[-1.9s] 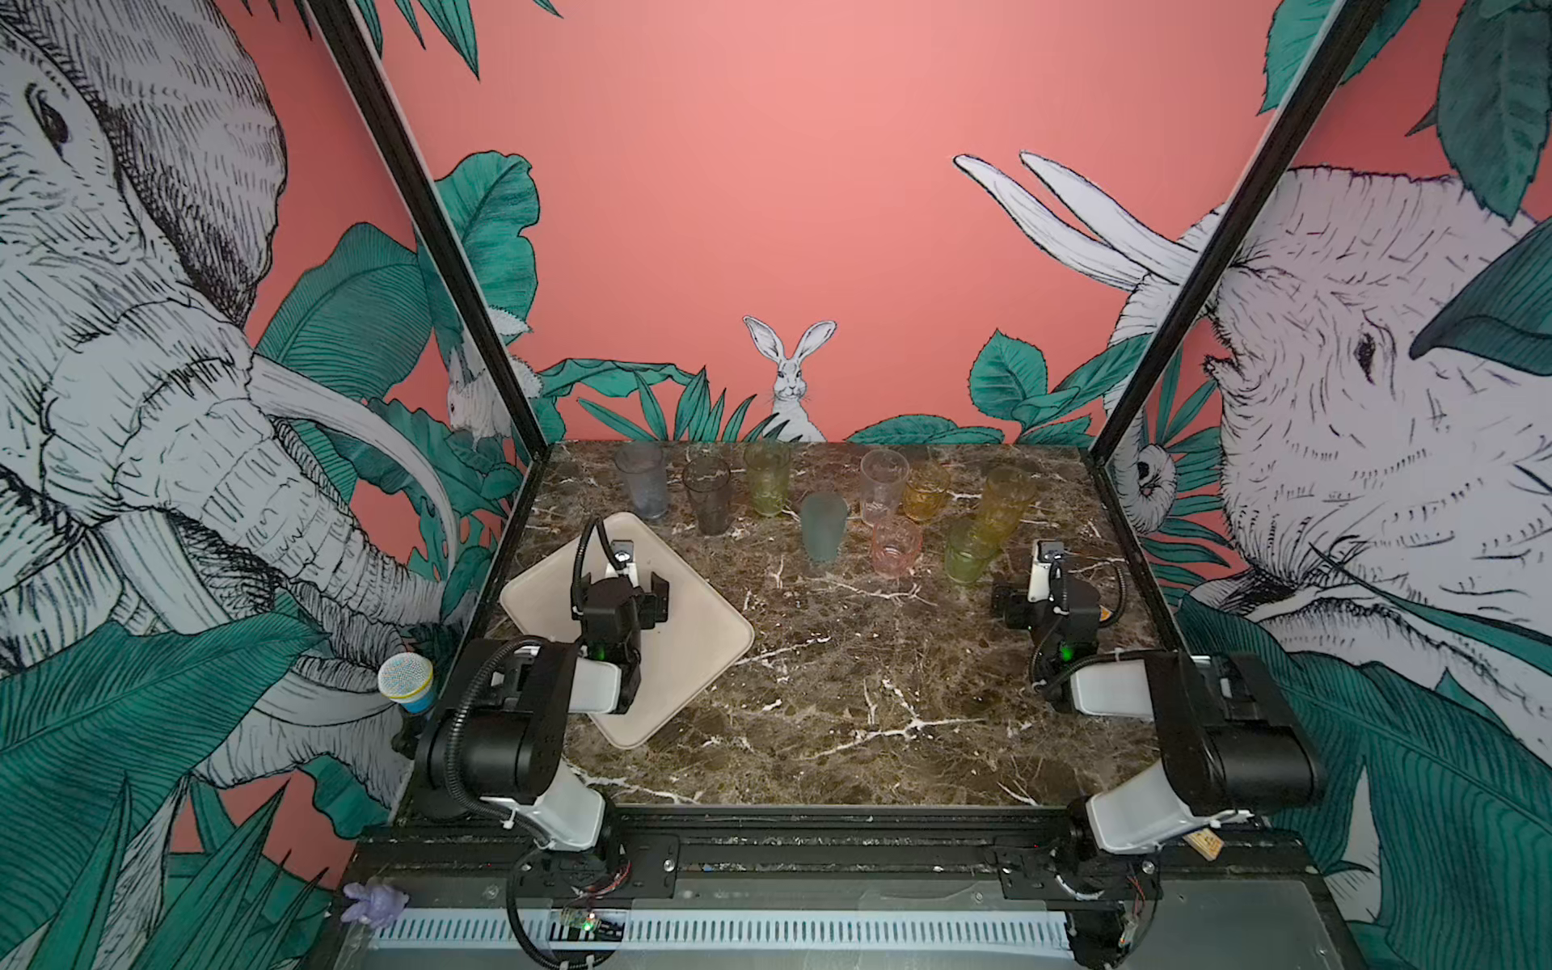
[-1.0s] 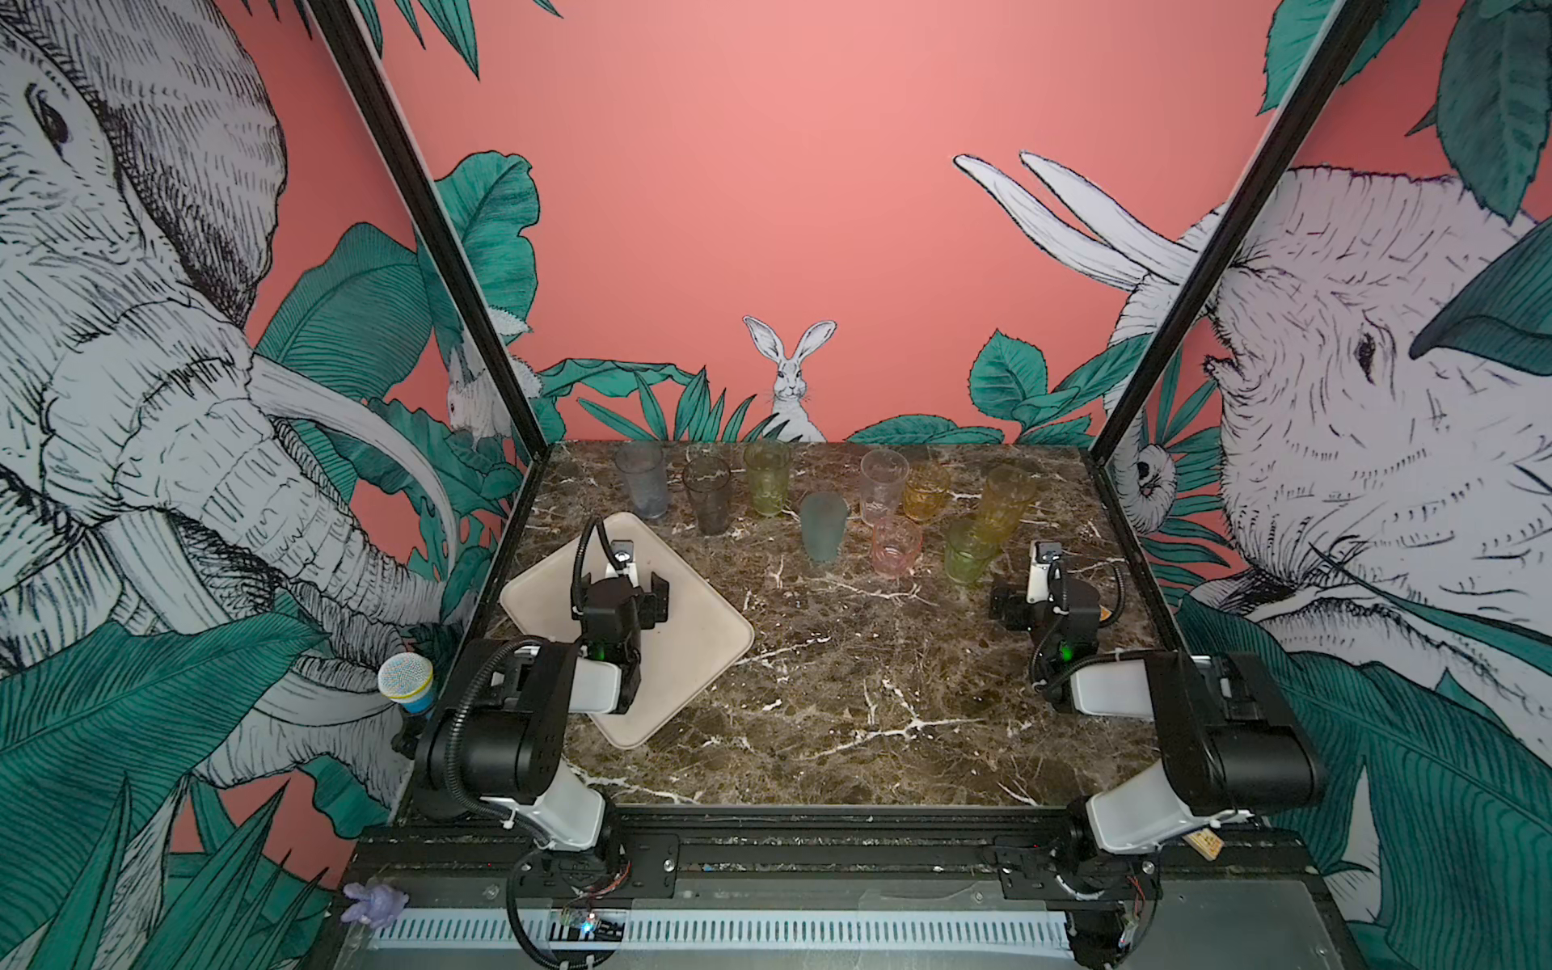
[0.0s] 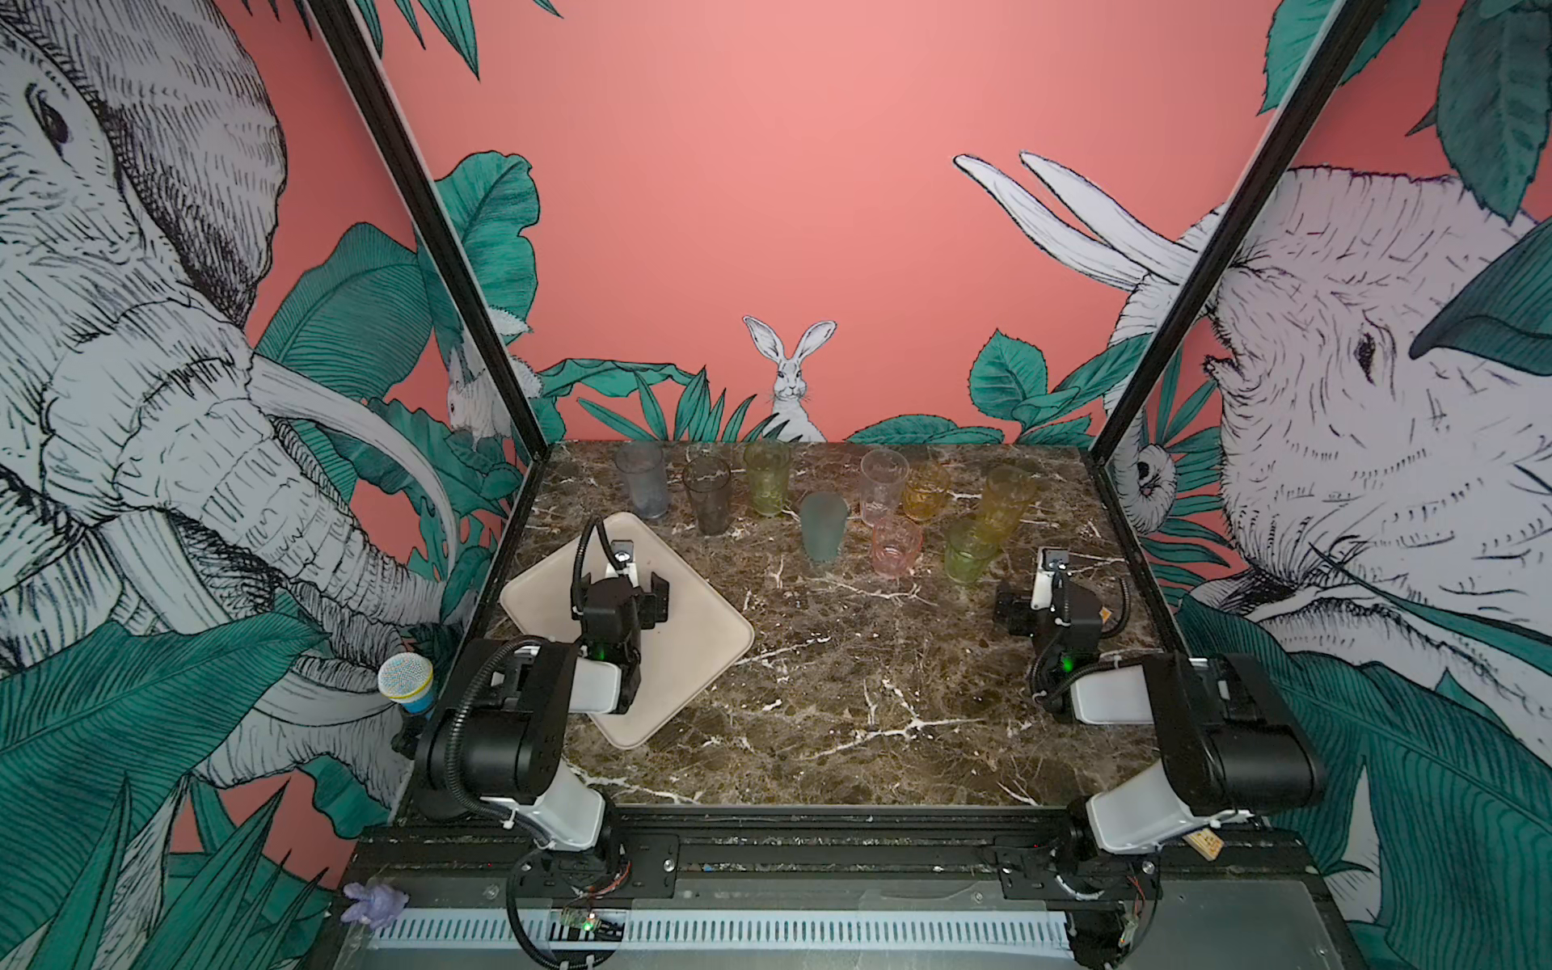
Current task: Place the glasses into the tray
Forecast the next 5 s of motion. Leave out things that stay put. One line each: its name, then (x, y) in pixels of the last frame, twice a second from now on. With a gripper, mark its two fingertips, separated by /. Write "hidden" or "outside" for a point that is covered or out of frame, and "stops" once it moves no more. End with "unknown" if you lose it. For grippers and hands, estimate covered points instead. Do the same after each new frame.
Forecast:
robot's left gripper: (592, 578)/(650, 577) (576, 543)/(639, 539) (565, 544)/(632, 527) (553, 588)/(623, 568) (530, 605)/(603, 580) (515, 614)/(590, 587) stops
robot's right gripper: (1002, 581)/(1060, 584) (1023, 555)/(1083, 568) (991, 520)/(1030, 550) (860, 578)/(905, 600) (751, 614)/(804, 621) (701, 642)/(753, 644) (679, 658)/(733, 656) (678, 661)/(729, 657) (691, 669)/(738, 662) (699, 675)/(755, 666) (708, 676)/(755, 669)

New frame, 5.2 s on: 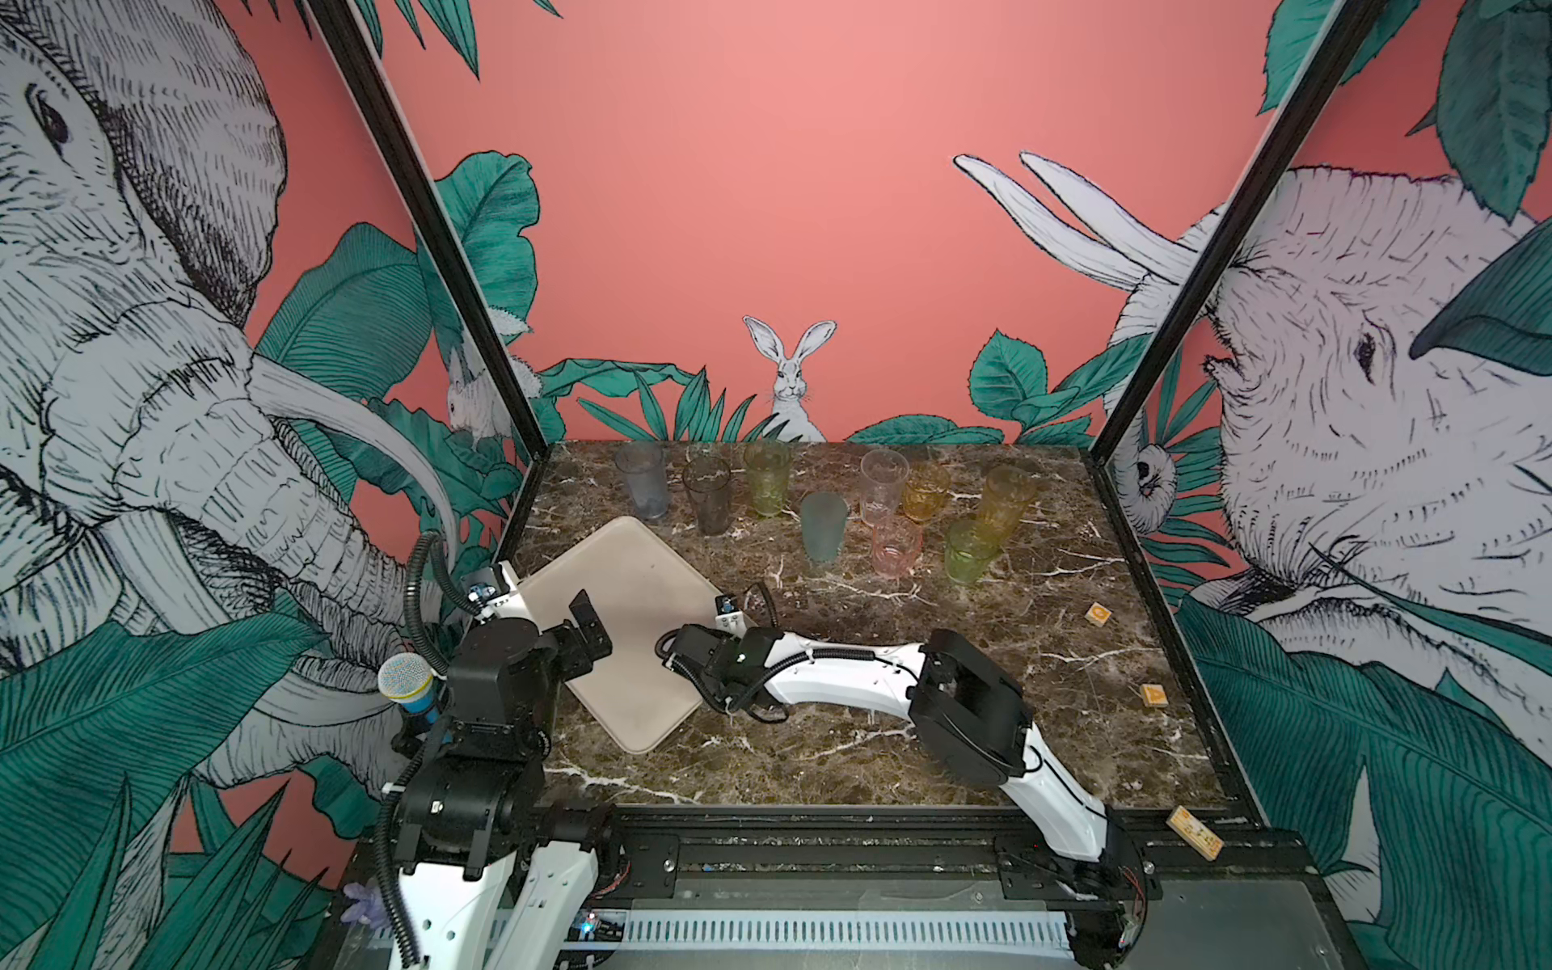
beige tray: (630, 633) (657, 649) (690, 672) (725, 702) (776, 695) (807, 690) (826, 685) (833, 684) stops
robot's left gripper: (508, 624)/(584, 595) (522, 623)/(595, 596) (542, 619)/(613, 595) (560, 618)/(628, 596) (567, 615)/(633, 594) (568, 615)/(634, 595) (568, 616)/(635, 595) (570, 615)/(637, 594) (577, 604)/(642, 584) (582, 522)/(647, 504) (579, 475)/(633, 456)
robot's right gripper: (719, 677)/(758, 672) (764, 674)/(783, 672) (805, 667)/(810, 666) (848, 659)/(849, 659) (892, 654)/(892, 654) (920, 653)/(920, 653) (943, 654)/(944, 654) (948, 656)/(951, 656) (951, 645)/(982, 645) (902, 609)/(930, 605) (880, 619)/(905, 609)

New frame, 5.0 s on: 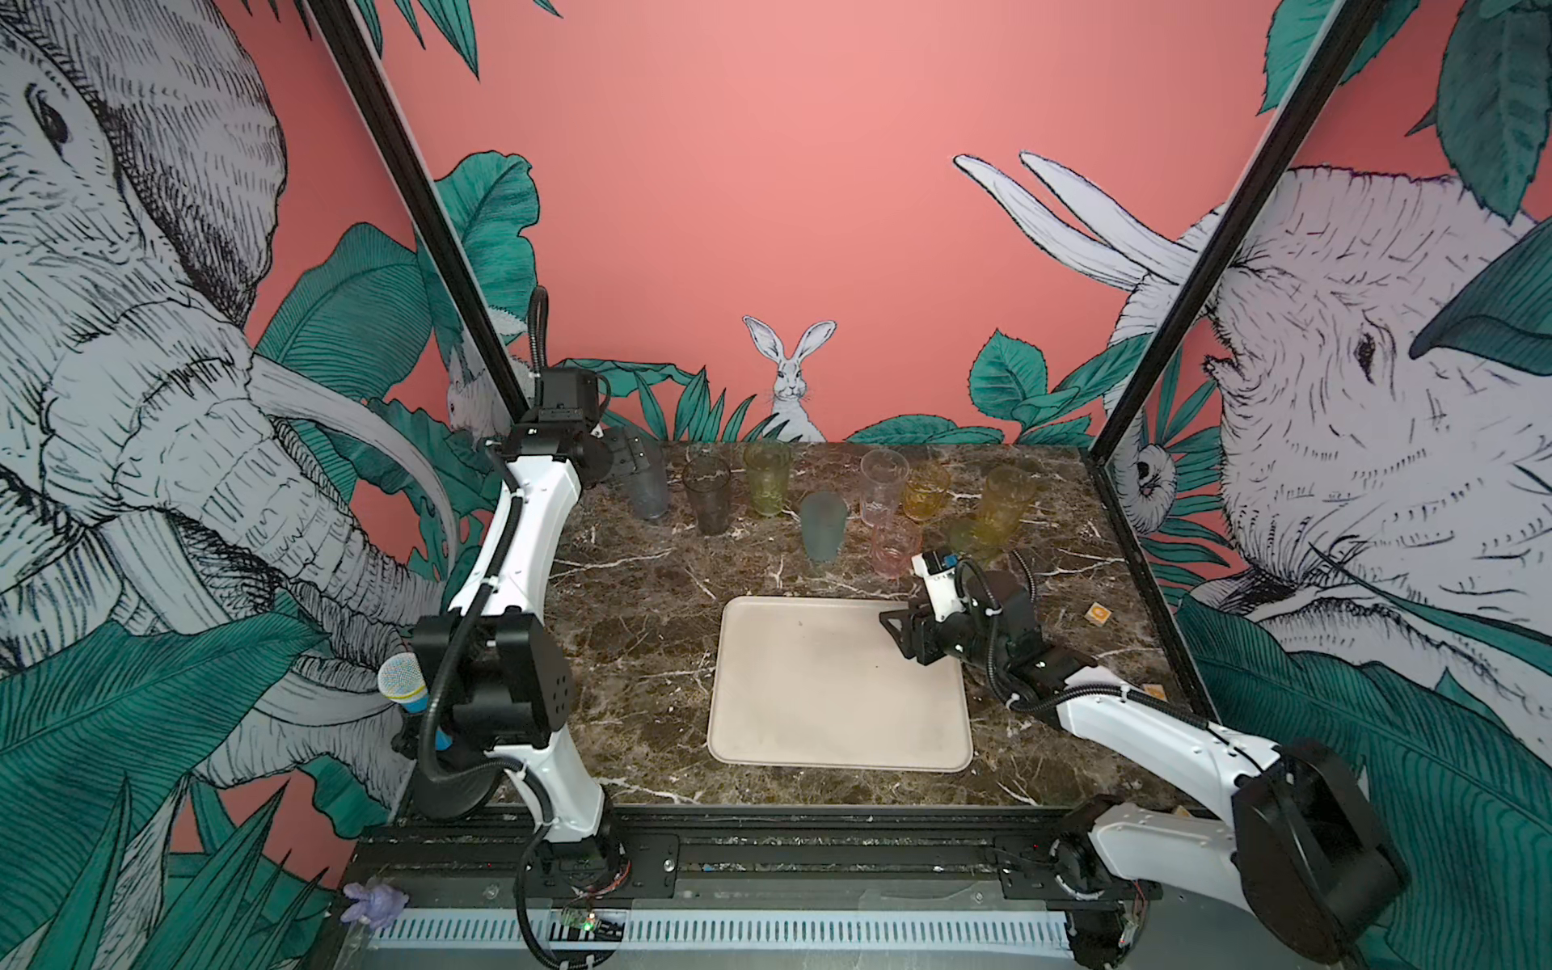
blue-grey glass: (645, 478) (645, 478) (645, 478) (646, 478) (647, 479) (631, 486) (661, 526) (705, 568) (748, 606) stops
robot's left gripper: (579, 475)/(633, 456) (599, 476)/(635, 464) (606, 466)/(631, 458) (619, 470)/(627, 468) (619, 473)/(621, 472) (594, 475)/(596, 474) (632, 520)/(635, 519) (679, 565)/(681, 565) (717, 592)/(719, 593) stops

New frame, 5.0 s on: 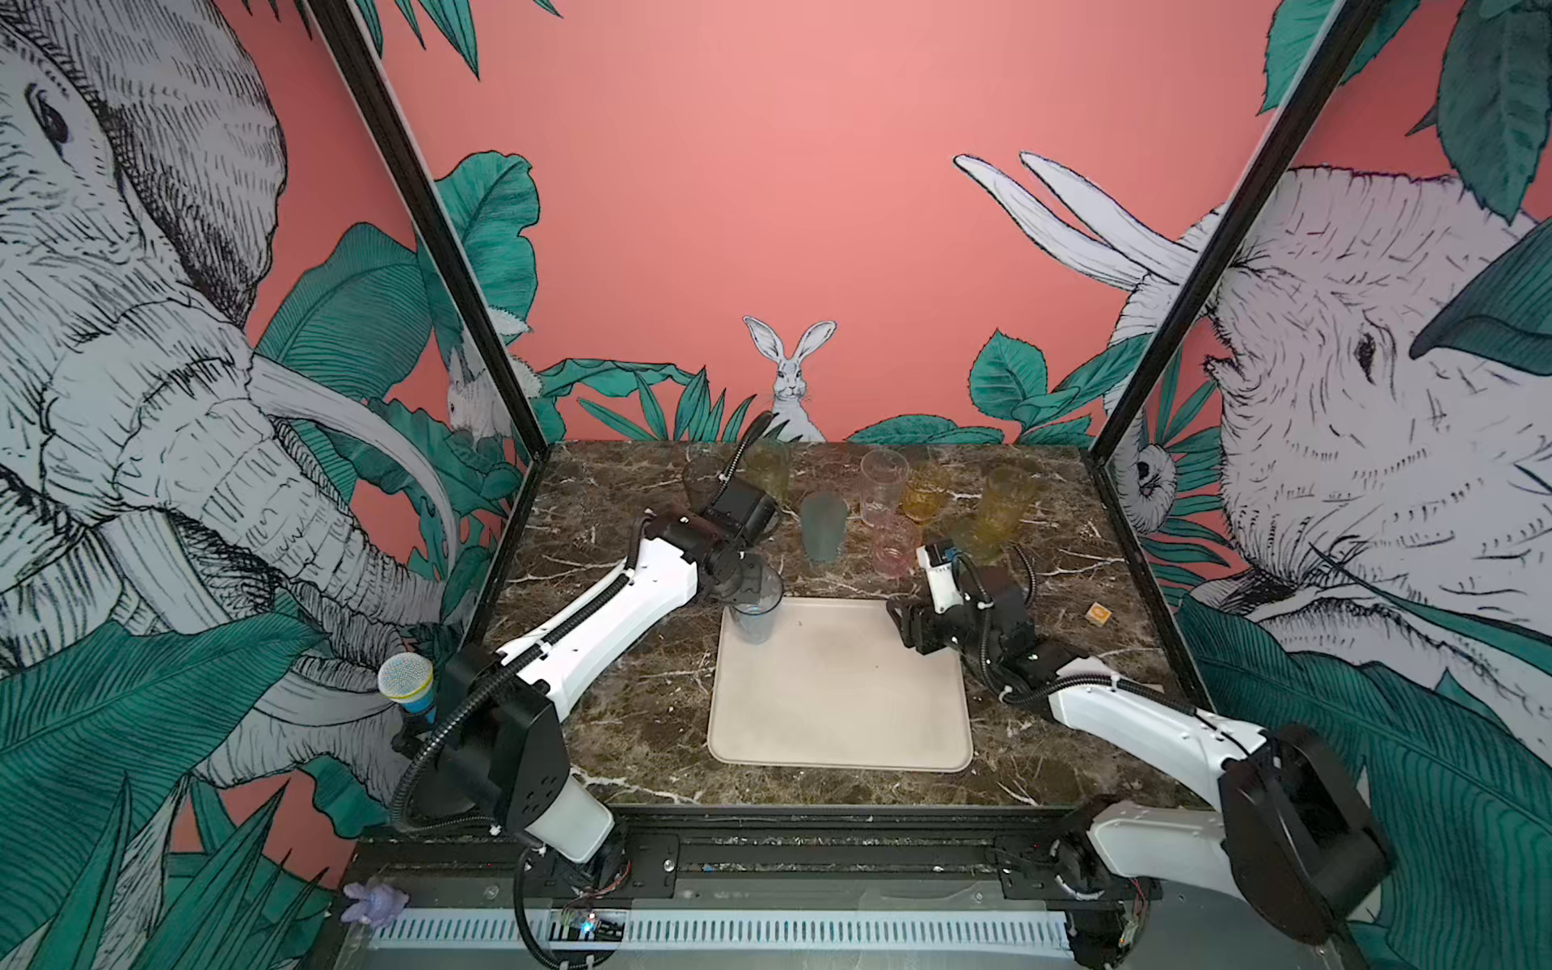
robot's left gripper: (727, 588)/(729, 588) (730, 590)/(731, 590) (724, 590)/(740, 591) (710, 575)/(742, 575) (653, 527)/(697, 519) (645, 484)/(695, 475) (651, 447)/(699, 442) (658, 459)/(702, 456) (665, 476)/(698, 472) (680, 484)/(693, 482) (684, 482)/(686, 482)

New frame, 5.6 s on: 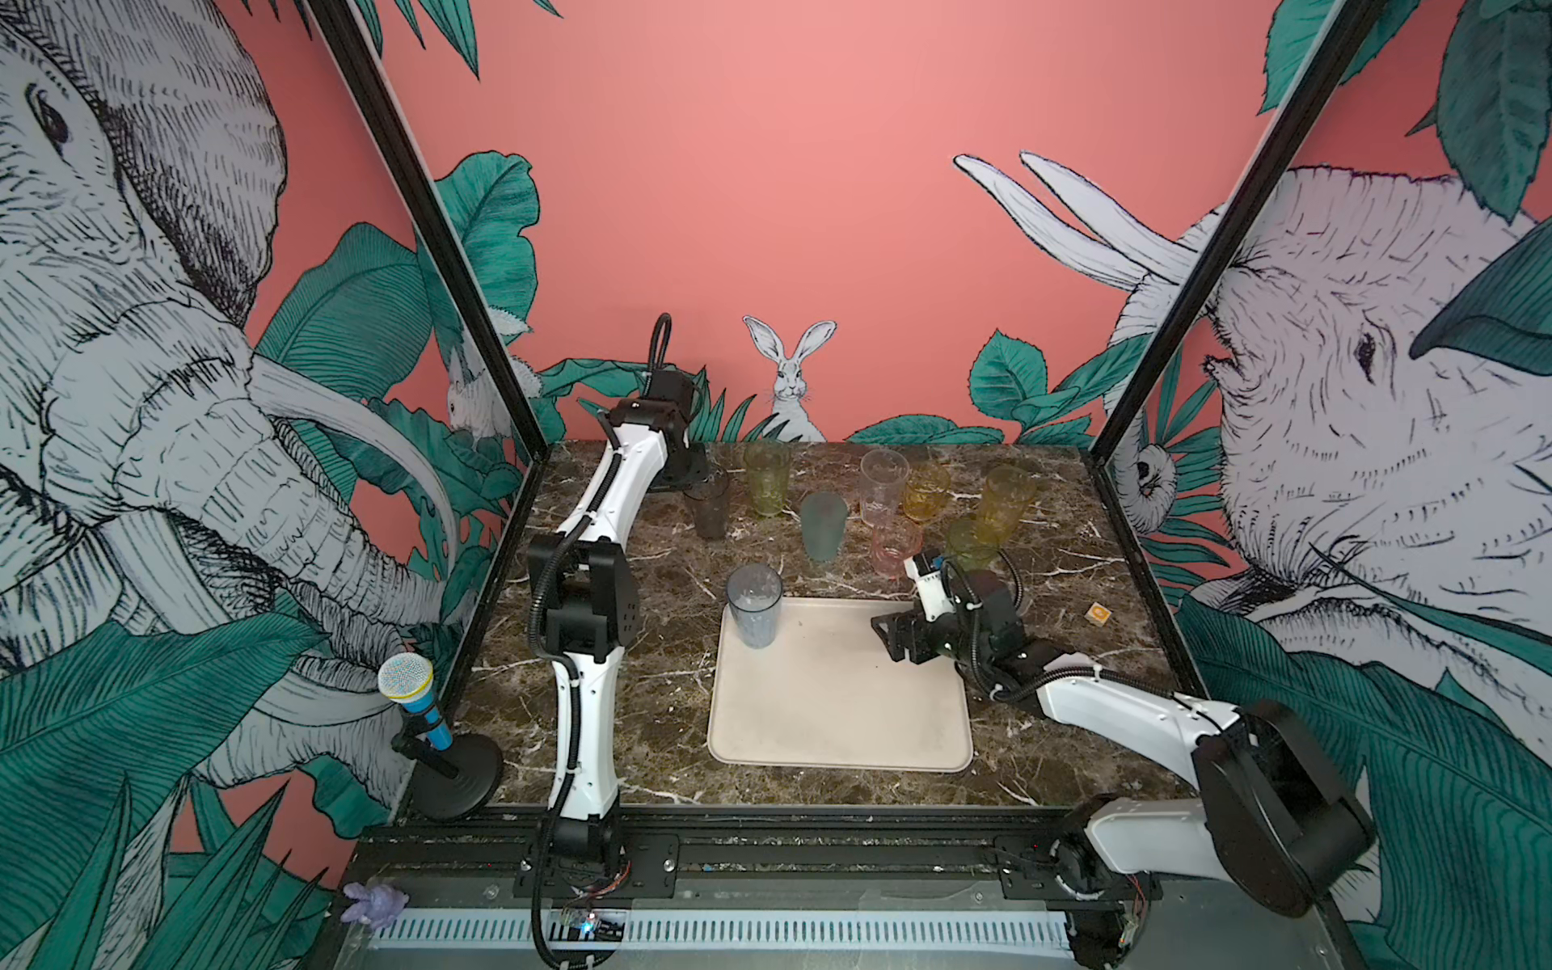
dark smoky glass: (706, 502) (691, 516) (664, 544) (637, 593) (632, 645) (660, 669) (700, 672) (727, 671) (740, 666) stops
robot's left gripper: (682, 485)/(683, 485) (665, 500)/(667, 499) (632, 526)/(634, 526) (599, 584)/(601, 584) (589, 637)/(591, 637) (628, 663)/(630, 663) (669, 655)/(670, 655) (696, 654)/(698, 655) (715, 648)/(717, 648) stops

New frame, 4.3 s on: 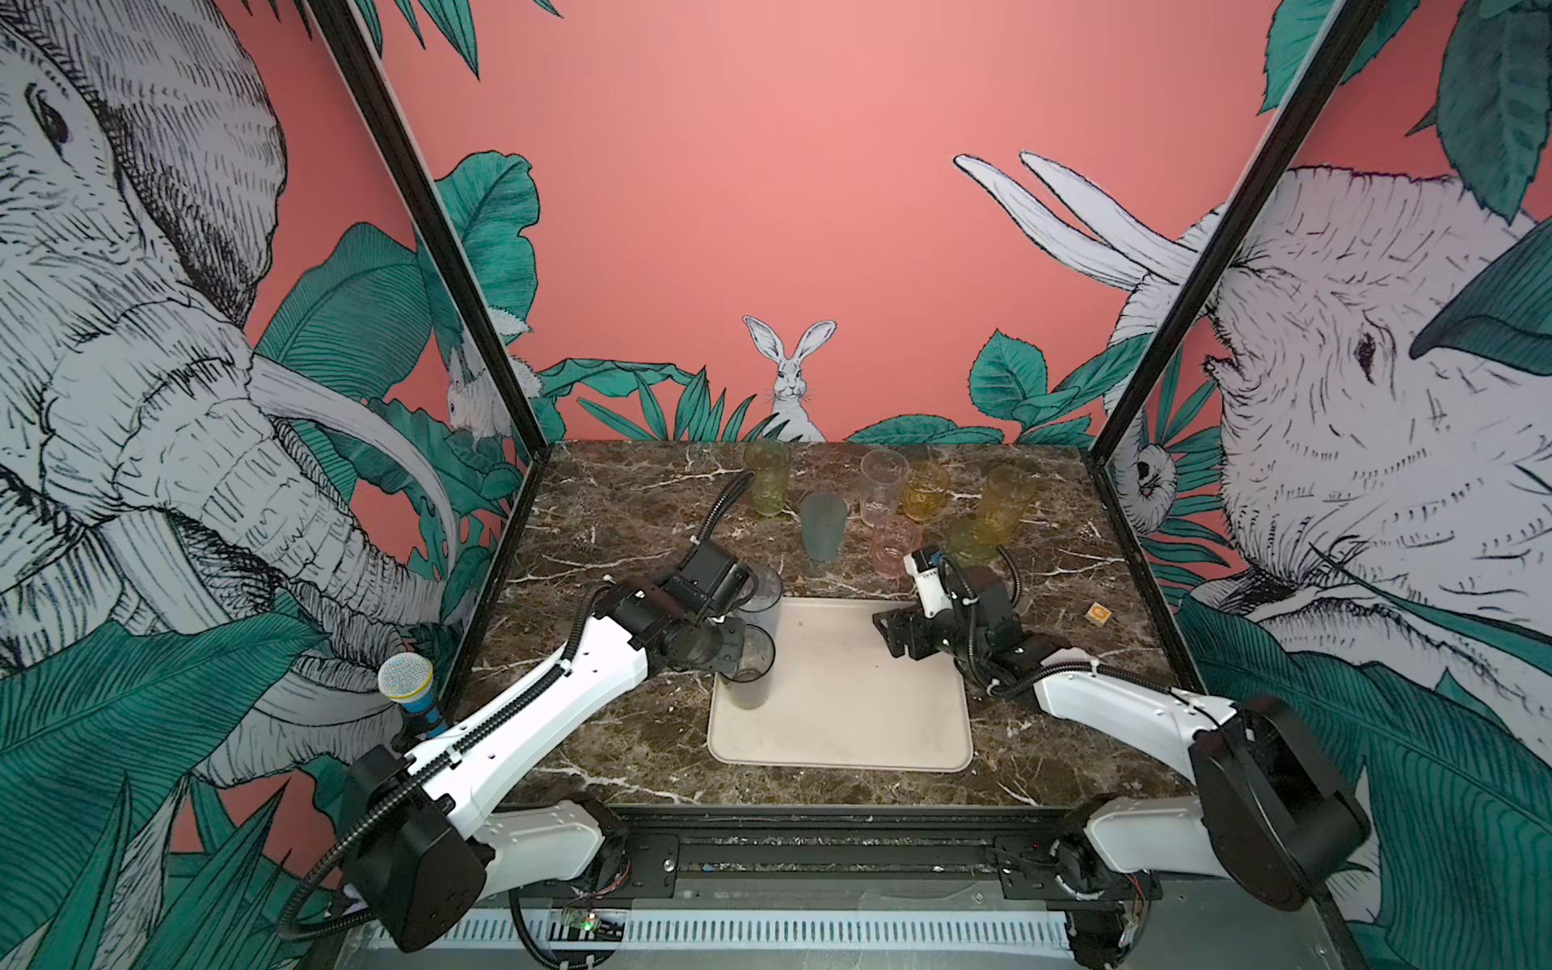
robot's left gripper: (719, 648)/(720, 648) (721, 646)/(722, 646) (725, 642)/(727, 642) (722, 641)/(733, 642) (718, 628)/(737, 629) (714, 573)/(749, 577) (704, 514)/(750, 514) (712, 477)/(760, 475) (717, 457)/(763, 454) (719, 449)/(758, 442) (733, 455)/(760, 448)

